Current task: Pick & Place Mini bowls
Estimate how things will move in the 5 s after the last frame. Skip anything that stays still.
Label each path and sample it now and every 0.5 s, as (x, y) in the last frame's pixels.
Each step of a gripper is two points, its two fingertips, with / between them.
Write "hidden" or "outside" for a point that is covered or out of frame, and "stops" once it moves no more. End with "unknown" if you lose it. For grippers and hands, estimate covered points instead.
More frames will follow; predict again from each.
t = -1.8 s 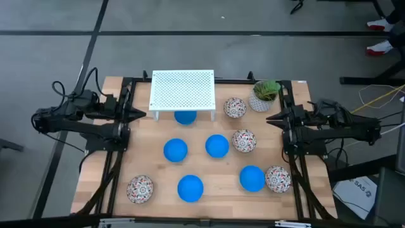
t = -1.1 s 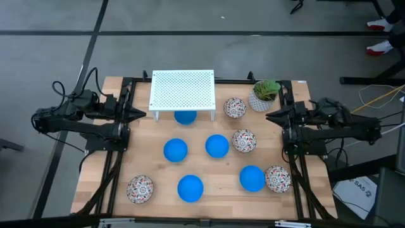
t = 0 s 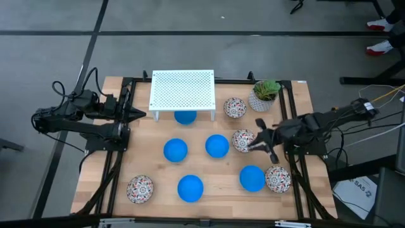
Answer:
blue mini bowl: (252, 179) (252, 179) (252, 179) (252, 179) (252, 179) (252, 179) (252, 177) (248, 178) (234, 185) (217, 177) (215, 171)
robot's right gripper: (247, 150)/(246, 148) (242, 169)/(241, 167) (241, 184)/(240, 182) (242, 202)/(241, 200) (250, 187)/(249, 184) (247, 191)/(247, 181) (248, 193)/(249, 185) (246, 191)/(246, 190) (235, 197)/(235, 196) (221, 187)/(221, 186) (225, 182)/(225, 182)

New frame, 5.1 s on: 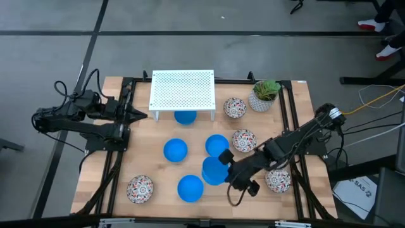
blue mini bowl: (215, 170) (216, 174) (217, 179) (214, 181) (214, 180) (211, 176) (209, 175) (205, 174) (199, 165) (190, 128) (179, 94)
robot's left gripper: (149, 115)/(149, 115) (167, 131)/(166, 134) (186, 153)/(179, 161) (203, 155)/(197, 163) (198, 166)/(191, 172) (203, 165)/(196, 172) (200, 170)/(195, 174) (193, 175)/(193, 175) (190, 170)/(190, 170) (189, 135)/(189, 135) (185, 105)/(185, 105)
robot's right gripper: (224, 181)/(224, 181) (227, 178)/(227, 178) (230, 184)/(229, 184) (225, 184)/(224, 184) (227, 185)/(227, 185) (224, 180)/(223, 180) (222, 177)/(221, 177) (220, 176)/(216, 172) (211, 164)/(206, 153) (208, 142)/(209, 131) (209, 142)/(211, 131)

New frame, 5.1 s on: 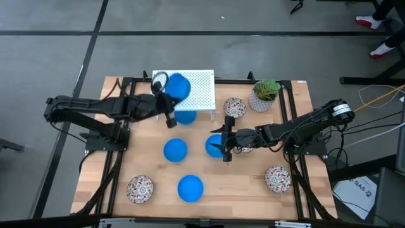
blue mini bowl: (177, 87) (172, 73) (167, 69) (165, 77) (164, 83) stops
robot's left gripper: (183, 98)/(183, 98) (179, 79)/(179, 79) (175, 78)/(175, 78) (172, 85)/(172, 85) (170, 90)/(170, 90) (170, 89)/(171, 91) (177, 89)/(178, 91) (189, 119)/(189, 121) (189, 152)/(188, 154) (188, 160)/(187, 163) (188, 157)/(188, 160)
robot's right gripper: (209, 142)/(211, 131) (210, 142)/(211, 131) (211, 142)/(212, 131) (211, 142)/(212, 131) (211, 142)/(212, 131) (211, 142)/(212, 131) (211, 142)/(212, 131) (210, 147)/(211, 136) (215, 171)/(212, 159) (220, 175)/(216, 164) (214, 165)/(212, 154)

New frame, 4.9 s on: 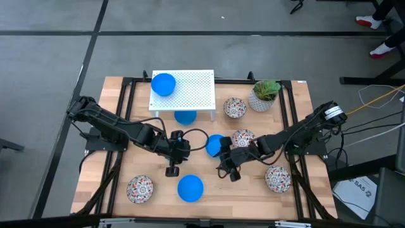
blue mini bowl: (217, 146) (217, 146) (217, 146) (217, 146) (218, 146) (216, 150) (213, 160) (209, 171) (209, 174) (208, 175) (203, 168)
robot's left gripper: (188, 157)/(188, 160) (188, 157)/(188, 160) (188, 157)/(187, 160) (188, 156)/(188, 159) (190, 151)/(190, 153) (191, 148)/(190, 149) (195, 153)/(194, 154) (200, 164)/(197, 168) (201, 174)/(195, 179) (200, 177)/(198, 179) (199, 179)/(199, 179)
robot's right gripper: (215, 167)/(213, 156) (213, 162)/(212, 152) (216, 160)/(216, 150) (219, 159)/(218, 151) (219, 156)/(219, 154) (218, 160)/(218, 160) (217, 172)/(217, 172) (218, 180)/(218, 180) (218, 181)/(218, 180) (219, 183)/(219, 183) (216, 182)/(212, 177)

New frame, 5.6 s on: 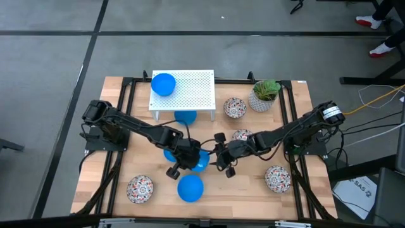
blue mini bowl: (197, 160) (195, 147) (190, 125) (181, 98) (169, 77) (163, 69) (159, 67) (159, 70) (159, 74) (161, 77) (162, 79)
robot's left gripper: (191, 168)/(191, 168) (189, 159)/(189, 159) (188, 138)/(188, 138) (182, 111)/(182, 111) (176, 86)/(176, 86) (170, 79)/(170, 80) (165, 77)/(166, 77) (170, 80)/(170, 80) (168, 84)/(169, 84) (169, 83)/(169, 83) (169, 89)/(169, 89)

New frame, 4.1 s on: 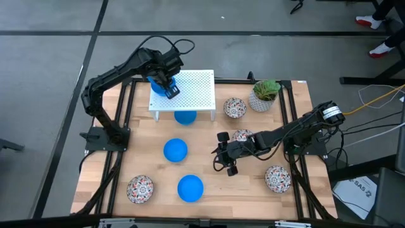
blue mini bowl: (159, 75) (161, 77) (162, 80) stops

